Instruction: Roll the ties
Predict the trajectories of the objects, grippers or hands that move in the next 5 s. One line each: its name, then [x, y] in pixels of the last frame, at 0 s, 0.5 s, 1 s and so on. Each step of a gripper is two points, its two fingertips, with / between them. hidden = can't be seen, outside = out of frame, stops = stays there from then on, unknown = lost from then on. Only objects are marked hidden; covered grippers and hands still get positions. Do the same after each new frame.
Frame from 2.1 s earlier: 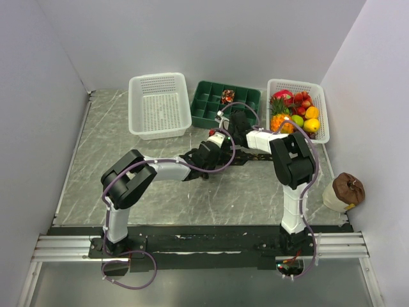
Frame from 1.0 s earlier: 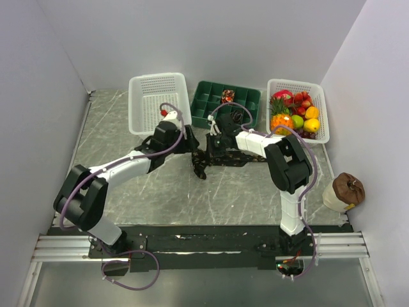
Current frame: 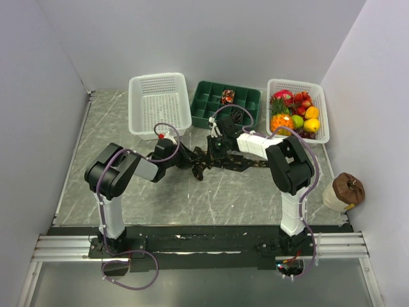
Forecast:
dark gold-patterned tie: [223, 162] [225, 162] [221, 159] [211, 162] [209, 163] [209, 163] [211, 164] [214, 165] stops
robot's left gripper: [198, 158]/[200, 157] [197, 157]/[197, 157] [192, 156]/[192, 156] [185, 147]/[185, 147] [187, 148]/[187, 148] [185, 150]/[185, 150] [192, 149]/[192, 149] [196, 151]/[196, 151] stops
robot's right gripper: [206, 161]/[206, 161] [217, 154]/[217, 154] [215, 159]/[216, 159] [200, 159]/[200, 159] [195, 159]/[195, 159] [203, 154]/[203, 154] [207, 154]/[207, 154] [208, 155]/[208, 155] [198, 159]/[198, 159] [191, 158]/[191, 158] [200, 154]/[200, 154]

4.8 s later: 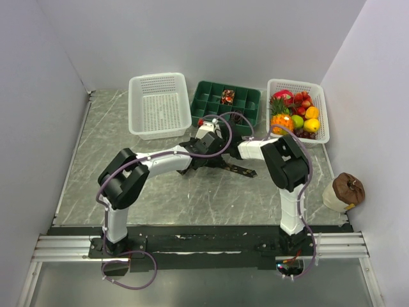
dark gold-patterned tie: [215, 164] [215, 163] [216, 164] [215, 164] [215, 164] [215, 163] [214, 162] [214, 162] [210, 163] [205, 164] [206, 165]
robot's left gripper: [197, 154]/[197, 154] [200, 151]/[200, 151] [201, 153]/[209, 155] [200, 154]/[212, 157] [200, 154]/[213, 156] [197, 148]/[210, 149] [184, 144]/[200, 140] [190, 154]/[204, 149] [197, 152]/[199, 152] [188, 150]/[190, 150] [192, 149]/[194, 149]
robot's right gripper: [197, 159]/[197, 159] [207, 150]/[207, 150] [213, 147]/[213, 147] [208, 148]/[208, 148] [207, 151]/[207, 151] [210, 155]/[210, 155] [210, 155]/[210, 155] [211, 155]/[211, 155] [207, 157]/[207, 157] [204, 158]/[204, 158] [210, 157]/[210, 157]

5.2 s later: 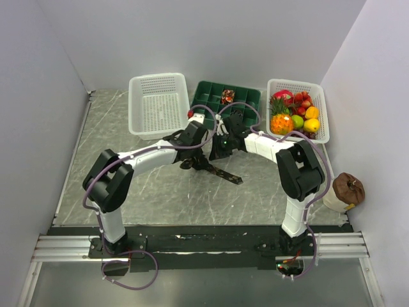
dark gold-patterned tie: [207, 166] [212, 170] [210, 170] [213, 172] [215, 174] [214, 176] stops
robot's left gripper: [193, 149]/[195, 149] [198, 152]/[200, 153] [196, 151]/[198, 152] [199, 155]/[201, 156] [204, 158]/[207, 159] [202, 162]/[214, 166] [204, 161]/[217, 166] [198, 155]/[213, 158] [185, 152]/[201, 150] [191, 164]/[204, 158] [198, 166]/[207, 162]
robot's right gripper: [210, 159]/[210, 159] [204, 159]/[204, 159] [196, 160]/[196, 160] [209, 153]/[209, 153] [220, 155]/[220, 155] [226, 151]/[226, 151] [221, 149]/[221, 149] [214, 155]/[214, 155] [211, 161]/[211, 161] [213, 166]/[213, 166] [217, 174]/[217, 174]

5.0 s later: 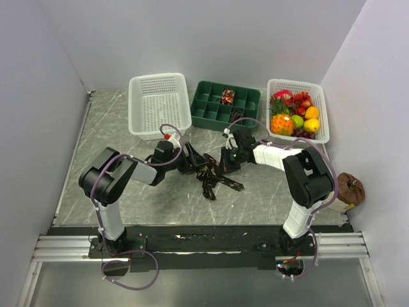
dark gold-patterned tie: [212, 177] [210, 177] [202, 171] [204, 173] [207, 175] [207, 175] [204, 173] [206, 174] [208, 174] [210, 174] [212, 174]
robot's left gripper: [198, 166]/[207, 162] [205, 169]/[207, 168] [196, 158]/[197, 158] [198, 161]/[198, 161] [202, 162]/[203, 163] [201, 163]/[202, 163] [194, 161]/[195, 161] [195, 163]/[196, 163] [198, 162]/[201, 163] [200, 163]/[213, 167] [201, 159]/[219, 163]
robot's right gripper: [217, 174]/[217, 174] [213, 174]/[213, 174] [203, 163]/[203, 163] [210, 150]/[210, 150] [214, 158]/[214, 158] [210, 172]/[210, 172] [193, 168]/[193, 168] [204, 160]/[204, 160] [218, 160]/[218, 160] [221, 153]/[221, 153] [219, 153]/[219, 153]

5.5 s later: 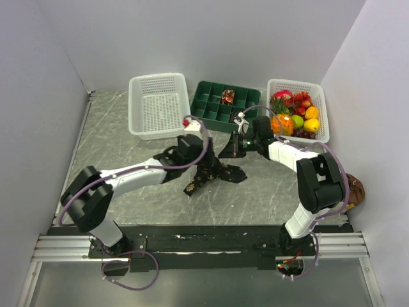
dark gold-patterned tie: [214, 173] [214, 173] [214, 172] [216, 171] [217, 170] [218, 169] [219, 168] [220, 168] [220, 168] [218, 167] [215, 167]
robot's left gripper: [195, 152]/[213, 153] [185, 166]/[202, 166] [186, 177]/[198, 178] [196, 185]/[196, 185] [208, 171]/[208, 171] [211, 161]/[211, 161] [212, 158]/[212, 158] [213, 158]/[213, 158] [213, 159]/[213, 159] [209, 160]/[209, 160] [206, 159]/[206, 159]
robot's right gripper: [218, 156]/[218, 156] [212, 165]/[212, 165] [214, 169]/[214, 169] [215, 166]/[215, 166] [214, 167]/[214, 167] [213, 167]/[213, 167] [213, 167]/[213, 167] [215, 156]/[228, 157] [212, 159]/[225, 161] [206, 163]/[218, 162] [210, 164]/[212, 164]

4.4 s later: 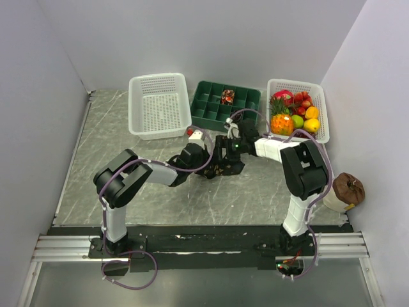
dark gold-patterned tie: [219, 168] [215, 167] [213, 167] [212, 167] [211, 167] [211, 167] [210, 169] [211, 171] stops
robot's left gripper: [212, 159]/[212, 159] [207, 160]/[207, 160] [191, 160]/[207, 159] [183, 177]/[198, 172] [197, 174]/[209, 167] [201, 171]/[203, 169] [198, 171]/[199, 170] [196, 168]/[200, 163] [200, 163]/[200, 163] stops
robot's right gripper: [209, 162]/[221, 162] [209, 164]/[215, 163] [209, 165]/[210, 165] [208, 165]/[210, 165] [208, 165]/[209, 165] [207, 165]/[209, 165] [205, 166]/[207, 166] [206, 169]/[208, 169] [207, 169]/[209, 169] [212, 167]/[222, 166] [213, 166]/[226, 165]

